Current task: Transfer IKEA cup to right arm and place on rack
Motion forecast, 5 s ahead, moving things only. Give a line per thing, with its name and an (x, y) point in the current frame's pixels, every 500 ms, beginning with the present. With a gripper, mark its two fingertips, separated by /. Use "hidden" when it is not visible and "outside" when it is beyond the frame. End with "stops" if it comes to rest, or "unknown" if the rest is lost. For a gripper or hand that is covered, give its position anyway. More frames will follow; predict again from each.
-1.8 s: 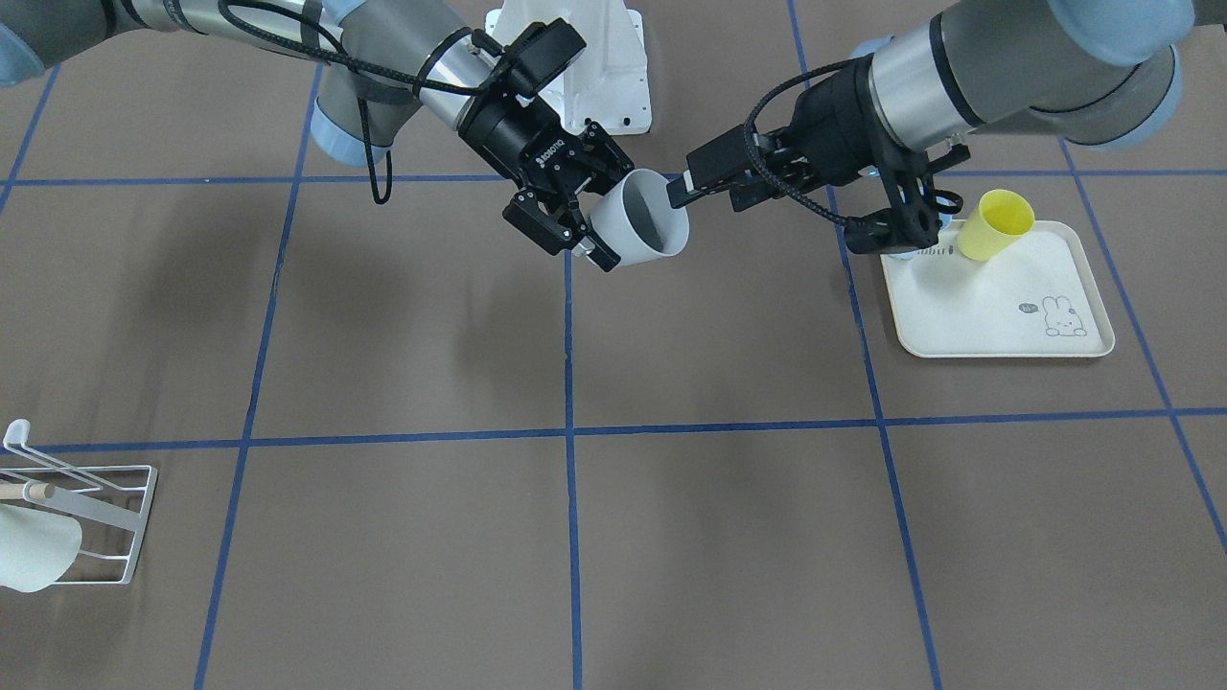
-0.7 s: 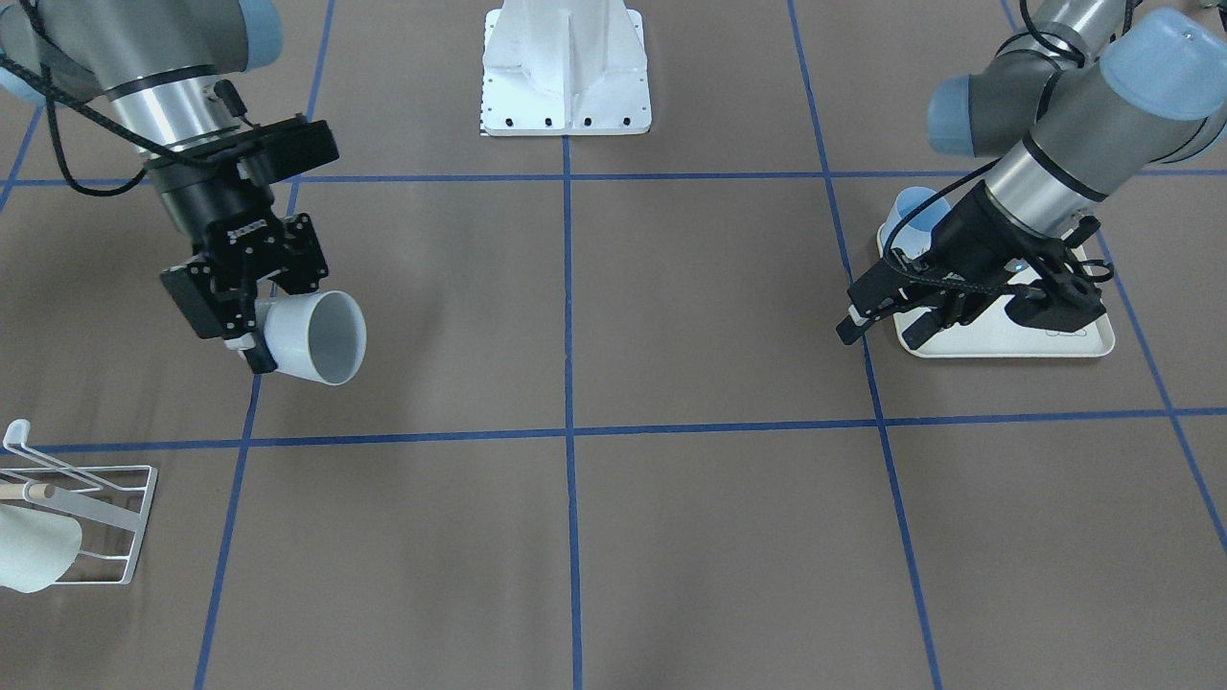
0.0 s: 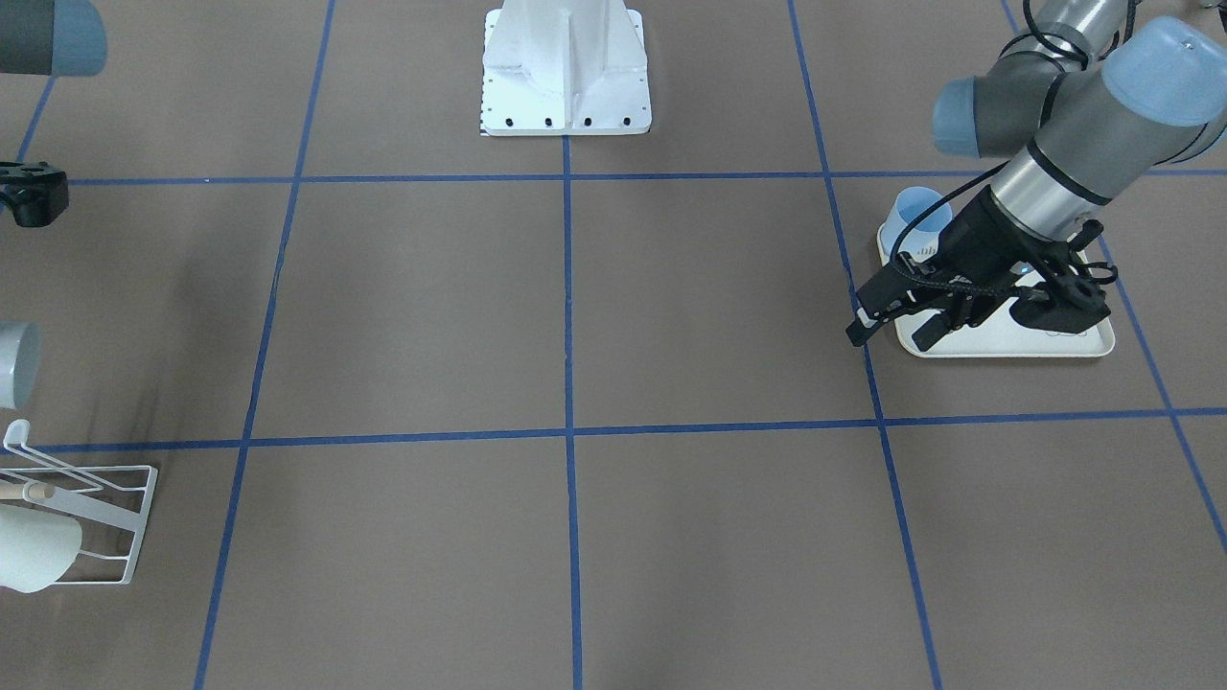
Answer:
light grey cup: (2, 364) hidden hidden hidden hidden hidden hidden (8, 456) stops
robot's left gripper: (914, 346)/(854, 340) (913, 346)/(853, 340) (913, 346)/(852, 339) (912, 345)/(851, 339) (911, 345)/(851, 339) (911, 344)/(851, 338) (911, 344)/(850, 338) (910, 344)/(849, 338) (924, 330)/(863, 321) (1017, 310)/(952, 296) (1102, 274)/(1033, 261)
robot's right gripper: outside outside outside outside outside outside outside outside outside (32, 407)/outside (172, 350)/(82, 394)

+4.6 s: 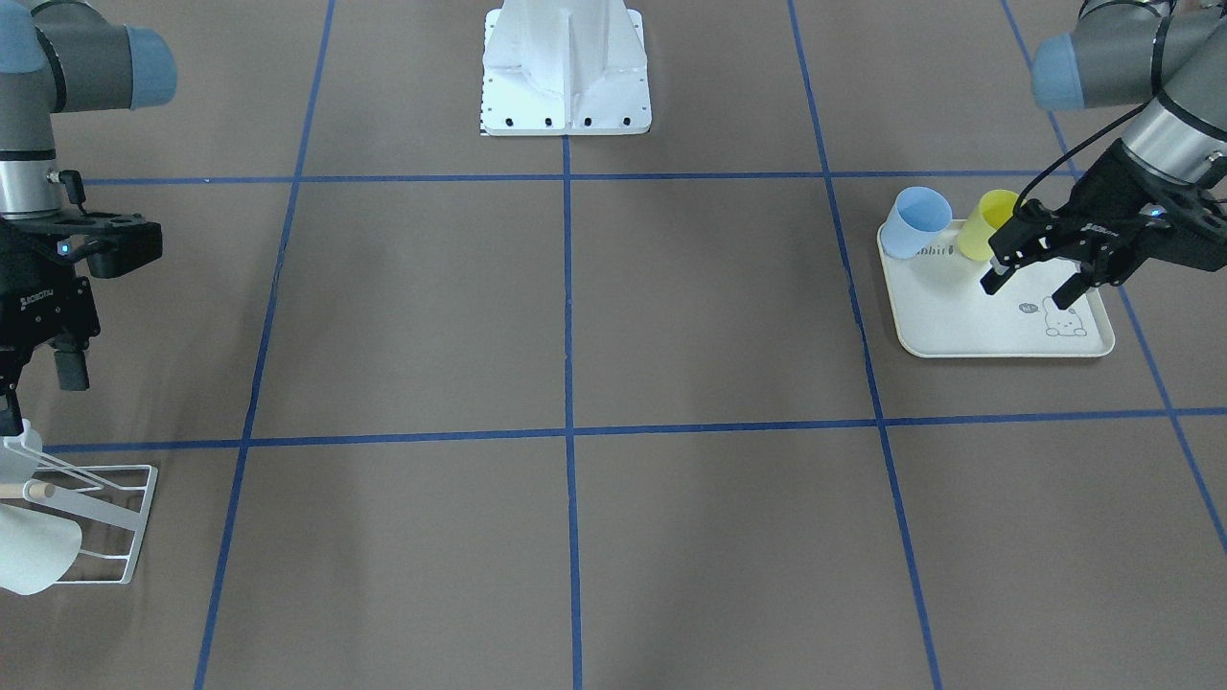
yellow cup: (993, 224) (993, 224) (993, 224) (993, 224) (990, 222) (986, 218) (977, 218) (961, 223) (944, 227) (853, 213) (757, 198)
robot's left gripper: (1050, 305)/(983, 291) (1116, 261)/(1047, 251) (1108, 233)/(1042, 224) (1074, 222)/(1011, 212) (1064, 220)/(1006, 211) (1026, 221)/(1019, 219) (1020, 212)/(1018, 211) (1055, 216)/(1054, 216) (999, 223)/(998, 223) (895, 199)/(894, 199) (792, 188)/(791, 188)
robot's right gripper: (69, 393)/(10, 434) (209, 329)/(123, 376) (298, 263)/(222, 308) (345, 236)/(271, 278) (348, 234)/(275, 277) (351, 234)/(279, 277) (360, 248)/(288, 292) (382, 269)/(315, 319) (436, 295)/(376, 350) (517, 282)/(463, 339) (592, 254)/(541, 306)

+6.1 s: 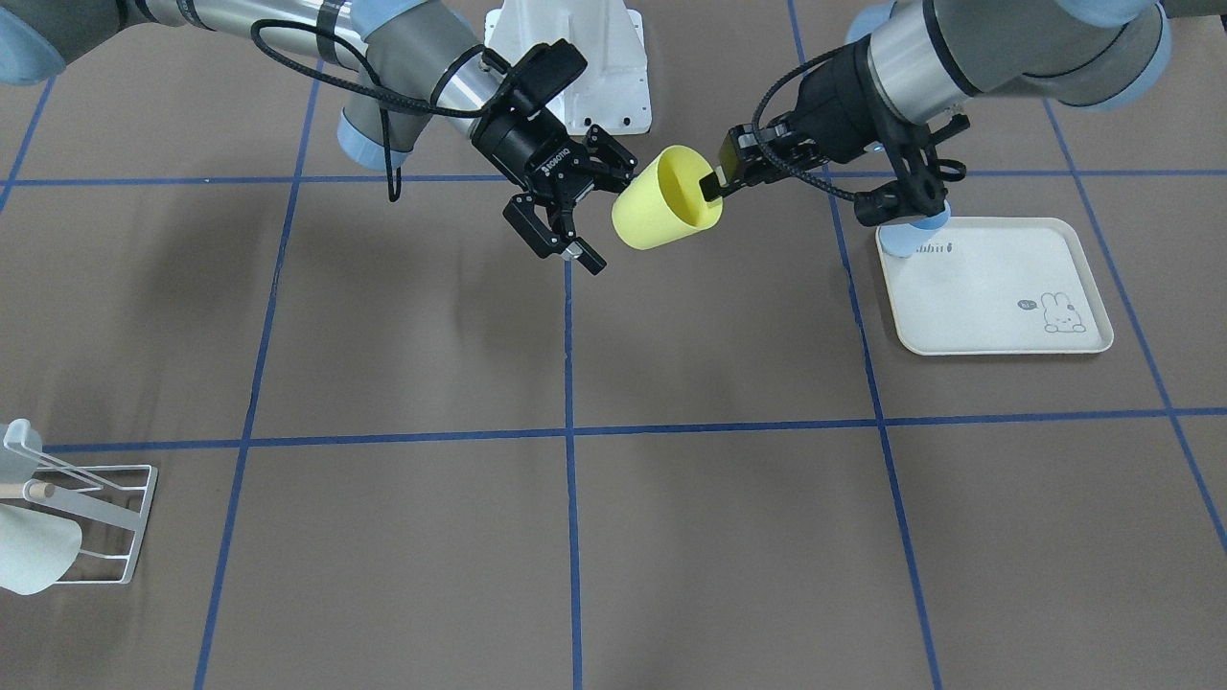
yellow cup: (665, 199) (655, 200) (644, 201) (642, 204) (639, 206) (520, 233) (368, 268) (215, 302) hidden hidden hidden
robot's left gripper: (708, 193)/(706, 193) (695, 196)/(694, 196) (683, 197)/(682, 197) (684, 194)/(669, 194) (722, 198)/(664, 193) (800, 265)/(741, 261) (888, 300)/(828, 293) (947, 314)/(884, 304) (1005, 325)/(940, 311) stops
robot's right gripper: (648, 218)/(602, 268) (656, 210)/(613, 258) (662, 209)/(621, 254) (661, 219)/(629, 253) (653, 228)/(621, 262) (600, 266)/(563, 294) (443, 297)/(414, 319) (225, 323)/(206, 344) outside outside outside

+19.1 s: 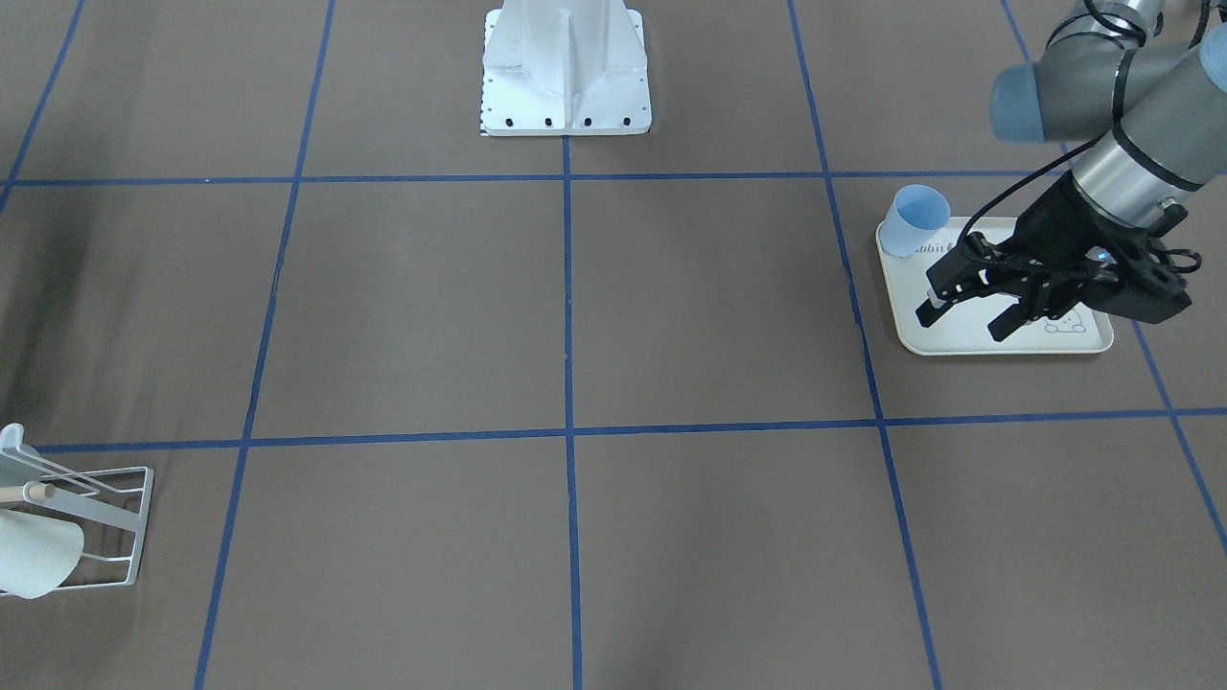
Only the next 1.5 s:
robot's left gripper: (1006, 326)/(940, 313) (1073, 278)/(1005, 268) (1065, 243)/(1000, 236) (994, 223)/(935, 216)
robot's right gripper: outside (86, 363)/outside (219, 334)/(134, 380) (260, 309)/(177, 355)

